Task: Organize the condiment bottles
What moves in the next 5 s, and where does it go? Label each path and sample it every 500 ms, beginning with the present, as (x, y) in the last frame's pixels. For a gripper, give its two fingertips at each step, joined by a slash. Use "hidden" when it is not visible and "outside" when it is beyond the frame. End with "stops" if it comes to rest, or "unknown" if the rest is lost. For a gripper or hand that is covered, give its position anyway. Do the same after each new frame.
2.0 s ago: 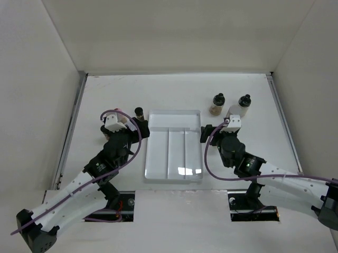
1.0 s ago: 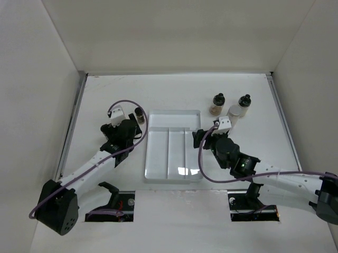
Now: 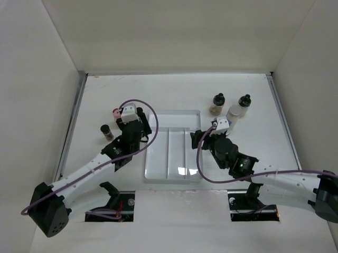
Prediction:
pink-capped spice bottle: (119, 118) (119, 118) (119, 118) hidden hidden hidden (132, 99) hidden hidden hidden (177, 117)
robot's left gripper: (132, 123)/(145, 121) (155, 110)/(166, 109) (152, 110)/(169, 109) (115, 102)/(129, 95) (110, 116)/(122, 110) (114, 114)/(122, 110) (142, 93)/(151, 90) (174, 108)/(182, 108) (172, 117)/(180, 117) (162, 106)/(179, 105) (127, 109)/(140, 105)
robot's right gripper: (191, 133)/(209, 129) (192, 132)/(209, 128) (192, 131)/(210, 127) (192, 131)/(210, 127) (192, 132)/(210, 128) (191, 132)/(209, 128) (196, 130)/(214, 127) (205, 125)/(223, 126) stops

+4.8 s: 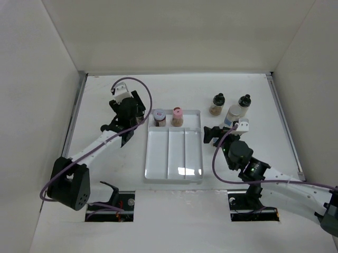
small black-capped spice bottle: (139, 115) hidden hidden hidden hidden hidden hidden (191, 117) stops
robot's left gripper: (125, 106)/(138, 101) (133, 115)/(144, 112) (136, 111)/(143, 109) (167, 81)/(176, 80) (190, 108)/(198, 109) (189, 113)/(196, 114) (184, 113)/(202, 116) (174, 95)/(195, 94) (142, 120)/(159, 118) (137, 122)/(154, 118) (134, 122)/(151, 118)
robot's right gripper: (205, 126)/(223, 127) (204, 127)/(222, 127) (204, 127)/(222, 127) (207, 125)/(225, 126) (216, 123)/(233, 126) (215, 123)/(233, 126) (218, 124)/(235, 127) (218, 125)/(236, 130) (217, 123)/(234, 128) (214, 126)/(229, 130) (207, 126)/(220, 126)

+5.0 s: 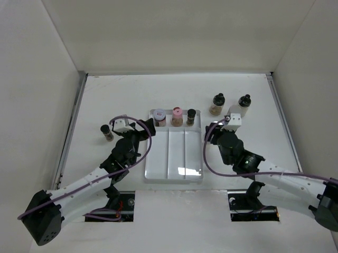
silver-lidded shaker with blue label: (232, 117) (232, 117) (232, 117) hidden (232, 117) (231, 117) (211, 124) (195, 132) stops
robot's left gripper: (134, 122)/(151, 118) (121, 122)/(138, 116) (109, 126)/(123, 116) (110, 126)/(125, 117) (113, 126)/(128, 117) (114, 126)/(129, 117) (115, 126)/(129, 117) stops
robot's right gripper: (207, 126)/(220, 126) (167, 129)/(180, 125) (148, 129)/(160, 125) (157, 125)/(175, 119) (230, 104)/(249, 110) (228, 108)/(241, 112) (210, 114)/(223, 115) (189, 126)/(202, 124) (186, 123)/(205, 121) (216, 96)/(234, 101) (213, 98)/(228, 102)

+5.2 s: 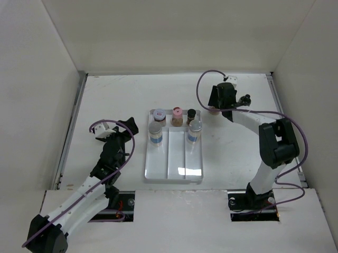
black-domed bottle of brown spice: (217, 104) (219, 104) (186, 106) (174, 130) hidden (177, 132) stops
black-domed bottle of white powder: (242, 106) (242, 106) (242, 106) (242, 106) (242, 106) (242, 106) (242, 106) (242, 106) (239, 103) (226, 104) (181, 144)
robot's right gripper: (212, 100)/(224, 103) (216, 101)/(229, 103) (182, 108)/(197, 105) (166, 129)/(179, 124) (171, 133)/(183, 128) (169, 128)/(187, 123) (212, 92)/(230, 96) (240, 99)/(257, 107) (237, 97)/(248, 102) (222, 93)/(235, 96) (174, 151)/(186, 143)

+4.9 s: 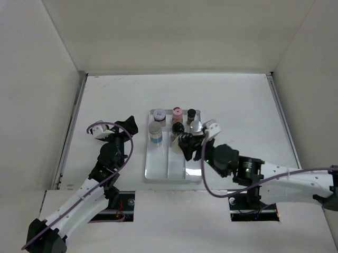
small black-capped spice bottle: hidden hidden hidden hidden hidden hidden hidden (132, 138) hidden hidden (157, 155)
black-domed bottle of white powder: (182, 142) (177, 154) (175, 160) stops
robot's left gripper: (117, 124)/(132, 116) (116, 124)/(130, 116) (112, 129)/(128, 119) (100, 133)/(114, 122) (97, 131)/(108, 122) (101, 129)/(109, 123) (103, 126)/(110, 121) (127, 136)/(135, 134) (150, 146)/(158, 146) (153, 150)/(161, 150) (143, 146)/(163, 146)
robot's right gripper: (180, 142)/(191, 135) (172, 154)/(183, 147) (169, 159)/(182, 151) (177, 152)/(193, 143) (182, 155)/(199, 146) (183, 155)/(199, 146) (187, 151)/(203, 143) (198, 142)/(214, 138) (199, 138)/(217, 136) (202, 136)/(219, 136) (204, 135)/(221, 135)

